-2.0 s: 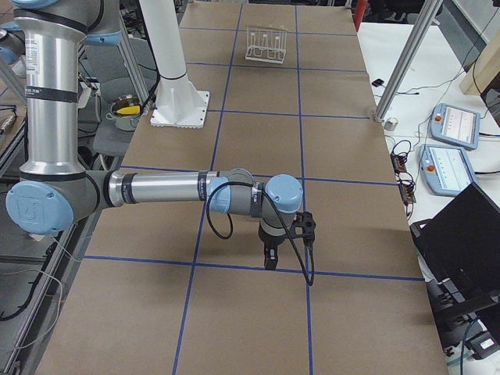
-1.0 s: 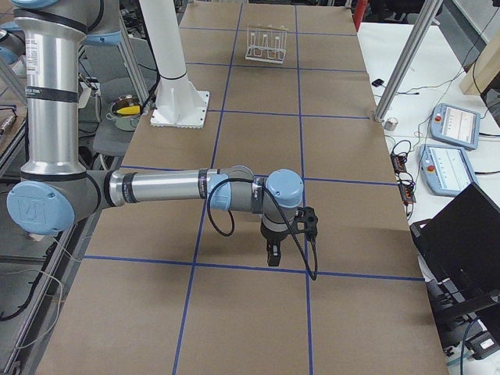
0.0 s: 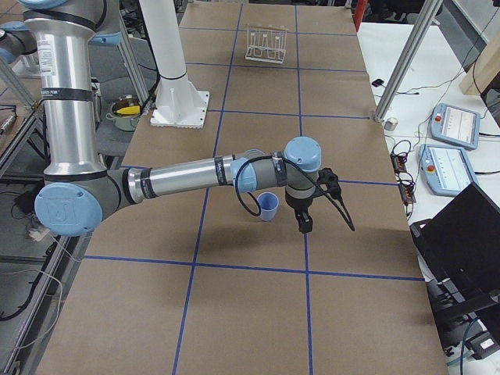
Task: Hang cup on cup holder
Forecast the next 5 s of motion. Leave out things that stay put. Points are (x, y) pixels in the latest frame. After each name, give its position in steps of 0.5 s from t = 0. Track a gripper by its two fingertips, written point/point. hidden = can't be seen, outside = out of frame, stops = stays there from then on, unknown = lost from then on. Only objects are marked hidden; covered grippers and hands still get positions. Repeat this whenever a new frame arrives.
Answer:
light blue cup: (268, 206) (268, 206) (268, 206) (268, 205) (268, 201) (269, 198) hidden hidden hidden (281, 64) (272, 46)
robot's left gripper: outside outside outside outside outside outside outside outside (317, 1)/(317, 0) (310, 13)/(313, 4) (294, 22)/(299, 7)
robot's right gripper: (291, 203)/(302, 227) (282, 201)/(296, 221) (275, 200)/(290, 219) (270, 199)/(284, 217) (272, 206)/(279, 215) (276, 203)/(277, 204) (290, 169)/(291, 170) (299, 126)/(299, 127) (294, 93)/(294, 94) (279, 74)/(279, 75) (268, 57)/(268, 58)

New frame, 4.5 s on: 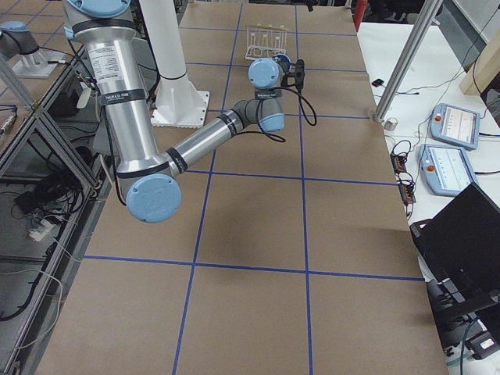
light blue cup: (281, 64) (272, 46) (264, 29) (260, 16) (260, 12) (260, 12) (260, 12) (260, 13) (261, 13) (273, 15) (285, 16)
robot's left gripper: (310, 13)/(313, 4) (294, 22)/(299, 7) (286, 20)/(292, 1) (275, 22)/(282, 2) (267, 22)/(275, 1) (261, 21)/outside (260, 21)/(268, 1) (260, 19)/(266, 3) (260, 19)/(266, 3) (267, 17)/(272, 2) (286, 16)/(290, 1)
robot's right gripper: (279, 74)/(279, 75) (268, 57)/(268, 58) (264, 36)/(264, 37) (260, 26)/(260, 27) (261, 24)/(261, 25) (261, 25)/(261, 26) (261, 25)/(261, 27) (261, 24)/(262, 28) (262, 17)/(263, 39) (266, 30)/(267, 53) (290, 58)/(290, 82)

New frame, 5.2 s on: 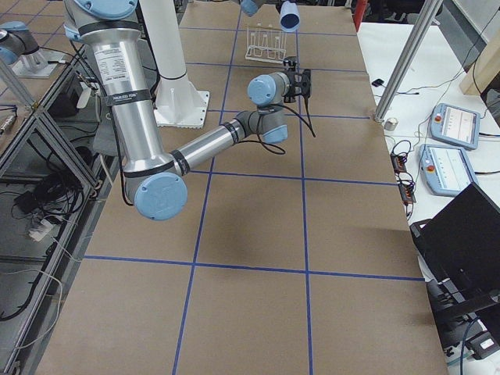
light blue cup: (289, 16) (299, 15) (307, 14) (299, 9) (293, 14) (286, 19) (282, 23) (280, 26) (279, 30) (278, 33) (277, 37)
robot's left gripper: (291, 18)/(295, 5) (303, 17)/(305, 10) (310, 4)/(309, 4) outside/(300, 2) (296, 1)/(293, 8) (291, 10)/(288, 17) (288, 15)/(284, 22) (286, 18)/(282, 25) (285, 22)/(281, 29) (284, 26)/(280, 33) (283, 29)/(279, 36)
robot's right gripper: (301, 70)/(301, 94) (320, 112)/(322, 135) (324, 157)/(333, 178) (309, 187)/(319, 207) (296, 192)/(304, 213) (296, 191)/(303, 213) (296, 191)/(303, 213) (296, 190)/(303, 212) stops

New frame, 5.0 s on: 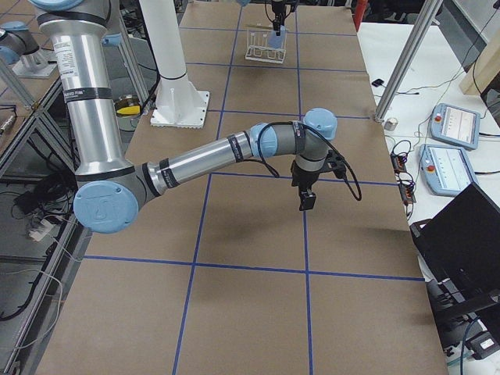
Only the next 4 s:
robot's left gripper: (283, 29)/(279, 36) (284, 25)/(278, 35) (287, 13)/(282, 22) outside/(288, 3) outside/(283, 1) outside/(278, 2) stops
robot's right gripper: (294, 186)/(302, 209) (295, 185)/(303, 207) (293, 187)/(301, 209) (288, 202)/(293, 226) (274, 221)/(274, 247) (266, 231)/(265, 259) stops

